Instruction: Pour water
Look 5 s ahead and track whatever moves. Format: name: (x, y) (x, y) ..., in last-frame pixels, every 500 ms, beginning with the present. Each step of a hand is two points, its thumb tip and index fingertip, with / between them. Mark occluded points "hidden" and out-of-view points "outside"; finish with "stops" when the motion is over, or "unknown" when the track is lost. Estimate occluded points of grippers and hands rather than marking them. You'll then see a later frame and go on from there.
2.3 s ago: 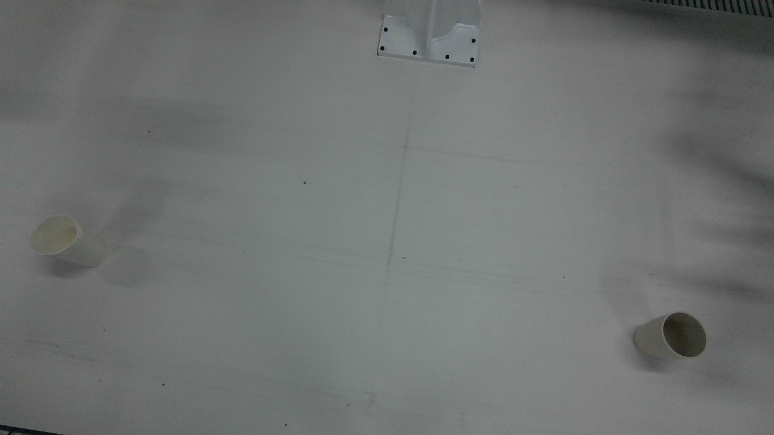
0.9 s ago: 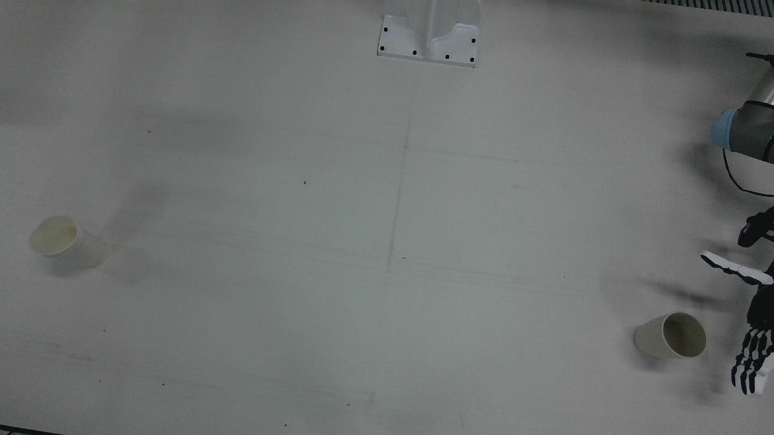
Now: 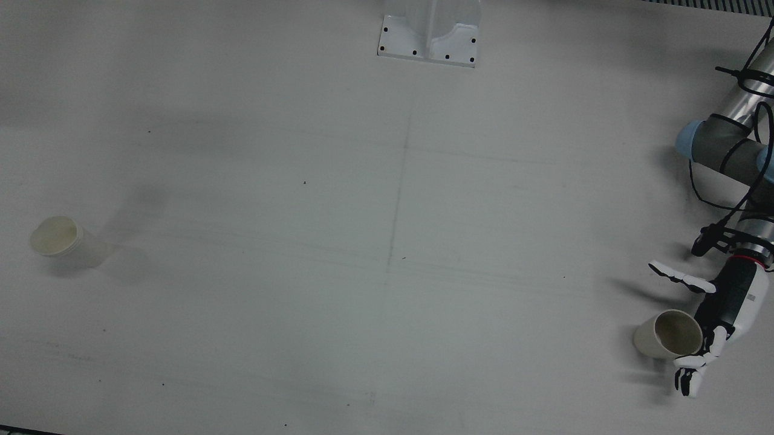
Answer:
beige paper cup: (668, 335) (668, 336) (669, 338) (668, 337) (667, 334) (665, 331) (655, 334) (648, 336) stops
right robot hand: (649, 263)/(675, 361) (652, 272)/(678, 370) (654, 280)/(682, 378) (653, 284)/(679, 376) (648, 285)/(671, 364) (642, 286)/(663, 353) (641, 288)/(663, 365) (639, 290)/(659, 372) (633, 293)/(649, 371) (627, 295)/(639, 370) (623, 299)/(637, 366)

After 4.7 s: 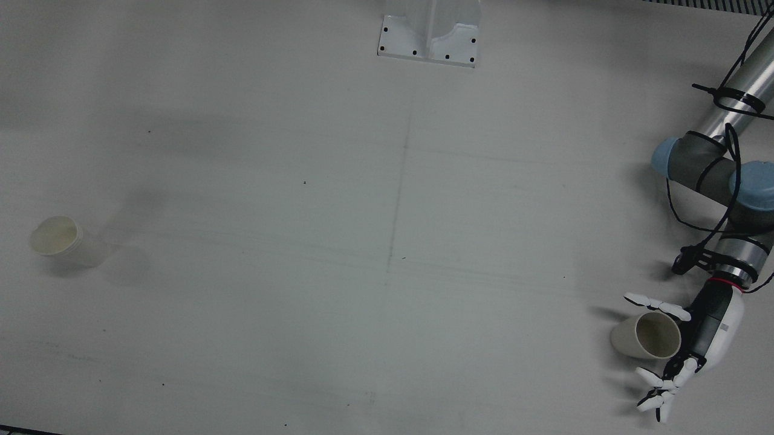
beige paper cup: (646, 336) (646, 336) (648, 336) (653, 337) (659, 338) (692, 342) (728, 347) (752, 347) (757, 342) (763, 336) (765, 335)
right robot hand: (625, 296)/(636, 370) (621, 301)/(638, 364) (621, 306)/(639, 362) (627, 311)/(641, 363) (632, 317)/(643, 365) (667, 322)/(682, 370) (705, 326)/(725, 375) (731, 326)/(753, 377) (740, 321)/(762, 376) (749, 315)/(771, 374) (753, 313)/(773, 373)

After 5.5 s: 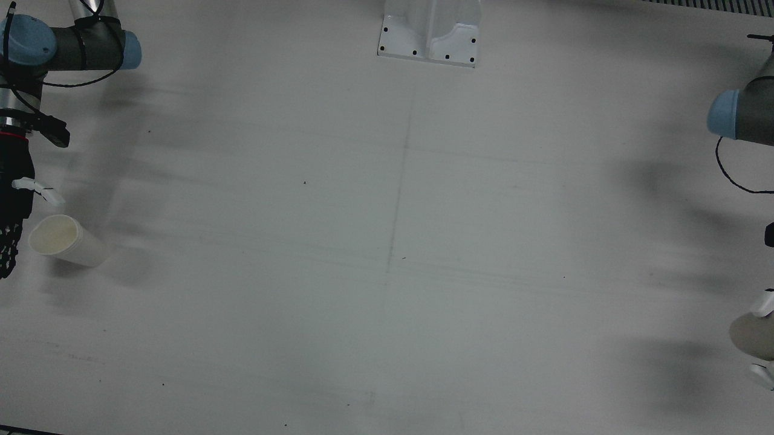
white paper cup: (66, 242) (70, 241) (74, 240) (78, 239) (79, 239) (81, 239) (83, 239) (73, 235) (56, 229) (39, 223) (24, 202)
left robot hand: (62, 205)/(0, 279) (73, 208)/(4, 286) (85, 211)/(8, 293) (95, 213)/(14, 298) (101, 215)/(24, 298) (106, 216)/(35, 297) (113, 222)/(53, 293) (105, 220)/(59, 281) (90, 212)/(56, 265) (74, 204)/(53, 249) outside

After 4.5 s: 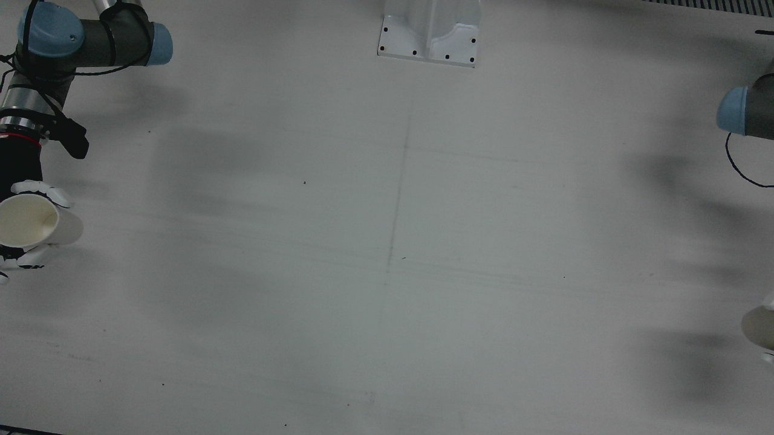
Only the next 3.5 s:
beige paper cup: (773, 327) (772, 327) (772, 327) (736, 316) (666, 293) (569, 259) (469, 224) (370, 189)
white paper cup: (37, 222) (22, 200) (7, 177) (0, 167) (0, 171) (96, 195) (202, 220) (308, 245)
left robot hand: (73, 203)/(53, 248) outside outside outside (29, 109)/(0, 199) (100, 101)/(62, 197) (178, 92)/(130, 195) (256, 83)/(198, 193)
right robot hand: (764, 304)/(773, 361) (764, 304)/(773, 361) (763, 304)/(773, 360) (721, 292)/(730, 346) (636, 268)/(643, 319) (544, 232)/(542, 282) (450, 196)/(440, 243) (356, 159)/(339, 205)

